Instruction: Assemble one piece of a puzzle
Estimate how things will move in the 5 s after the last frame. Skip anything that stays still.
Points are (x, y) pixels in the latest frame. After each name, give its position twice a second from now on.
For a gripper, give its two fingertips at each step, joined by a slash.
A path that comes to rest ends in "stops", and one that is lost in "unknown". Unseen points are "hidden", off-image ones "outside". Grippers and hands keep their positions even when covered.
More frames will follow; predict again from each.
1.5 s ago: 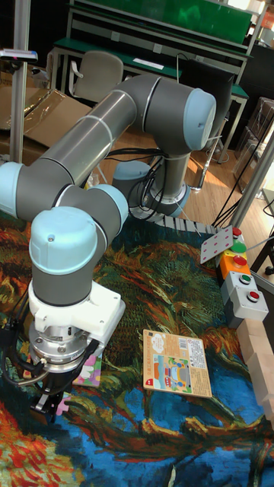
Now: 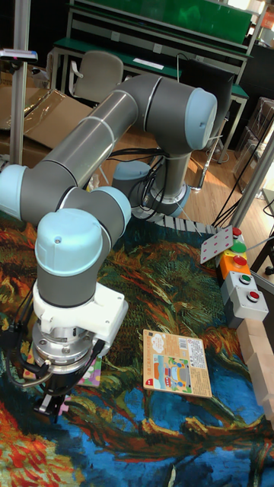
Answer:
pink puzzle piece: (61, 405) (61, 405) (61, 405) (62, 405) (62, 405) (63, 402) (65, 396) (66, 392) (67, 395) (68, 398) (68, 397)
black two-finger gripper: (53, 422)/(66, 393) (53, 422)/(66, 394) (53, 422)/(66, 394) (54, 421)/(66, 395) (55, 420)/(67, 395) (56, 417)/(68, 391) (57, 411)/(70, 386) (58, 407)/(71, 382) (57, 409)/(75, 389) (56, 410)/(78, 394) (56, 407)/(81, 395)

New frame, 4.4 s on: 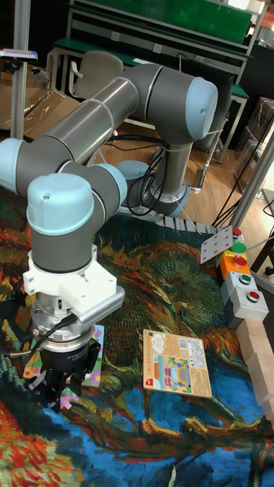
pink puzzle piece: (68, 398) (68, 397) (69, 394) (69, 391) (69, 387) (72, 379) (74, 371) (74, 370) (74, 370) (76, 367) (80, 362)
black two-finger gripper: (56, 411)/(78, 394) (56, 408)/(80, 394) (57, 404)/(81, 393) (57, 400)/(81, 390) (57, 396)/(81, 388) (60, 388)/(84, 380) (63, 379)/(87, 372) (63, 378)/(87, 371) (62, 378)/(86, 372) (65, 374)/(89, 369) (69, 369)/(93, 365)

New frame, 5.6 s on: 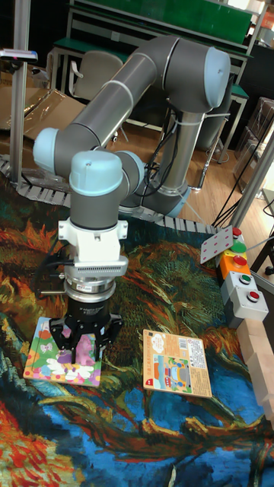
pink puzzle piece: (84, 357) (86, 354) (89, 352) (91, 350) (88, 346) (86, 343) (85, 341) (86, 340) (85, 340) stops
black two-finger gripper: (73, 362)/(97, 361) (75, 359)/(99, 359) (78, 356)/(101, 357) (80, 353)/(104, 355) (78, 350)/(101, 351) (75, 346)/(98, 348) (75, 344)/(97, 347) (75, 342)/(97, 346) (75, 343)/(97, 346) (75, 344)/(97, 347) (76, 345)/(97, 348)

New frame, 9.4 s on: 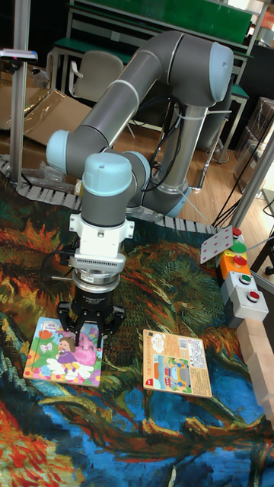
black two-finger gripper: (77, 345)/(99, 347) (77, 346)/(99, 347) (77, 346)/(99, 347) (77, 346)/(100, 347) (75, 346)/(100, 347) (76, 345)/(98, 346) (85, 345)/(92, 345) (85, 345)/(90, 345) (83, 344)/(86, 344) (76, 340)/(79, 339) (70, 337)/(73, 335)

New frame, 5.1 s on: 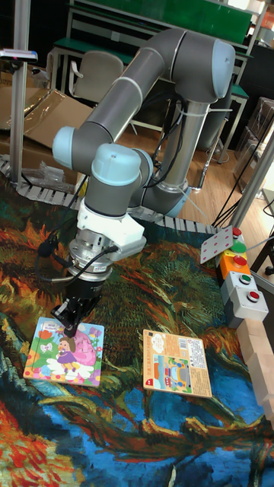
black two-finger gripper: (68, 336)/(71, 334) (69, 331)/(72, 329) (70, 328)/(73, 326) (70, 327)/(73, 325) (70, 327)/(73, 325) (68, 335)/(71, 333) (66, 342)/(69, 341) (68, 347)/(71, 345) (69, 350)/(72, 349) (71, 352)/(74, 350) (72, 353)/(75, 352)

